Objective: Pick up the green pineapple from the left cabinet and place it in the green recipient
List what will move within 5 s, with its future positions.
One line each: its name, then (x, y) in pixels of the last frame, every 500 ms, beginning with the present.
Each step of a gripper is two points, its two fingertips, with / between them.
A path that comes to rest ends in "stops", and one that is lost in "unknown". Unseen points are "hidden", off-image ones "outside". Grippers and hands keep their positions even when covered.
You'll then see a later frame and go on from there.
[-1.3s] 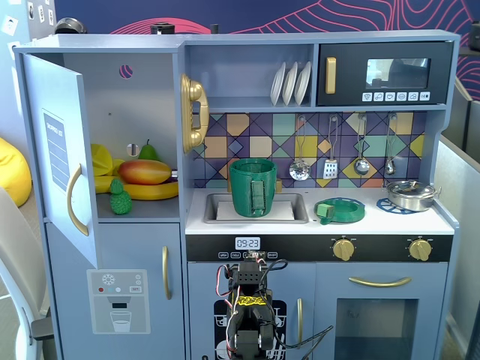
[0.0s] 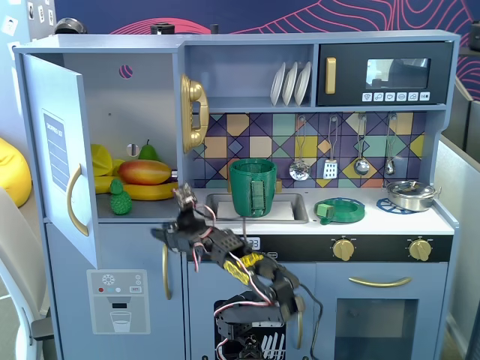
gripper: (156, 214)/(157, 216) (137, 187)/(141, 212) (139, 186)/(143, 214) (133, 184)/(136, 212) (127, 182)/(130, 209) (125, 185)/(126, 192) (148, 170)/(151, 176) (233, 135)/(235, 141) (251, 127)/(252, 133) (256, 132)/(255, 157) (254, 173)/(253, 200)

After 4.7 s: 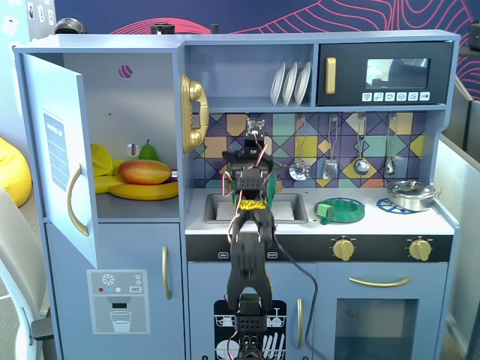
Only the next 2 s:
gripper: (257, 138)/(255, 164) (258, 213)/(257, 240) (259, 304)/(255, 323) (257, 323)/(255, 337) (257, 323)/(255, 337)

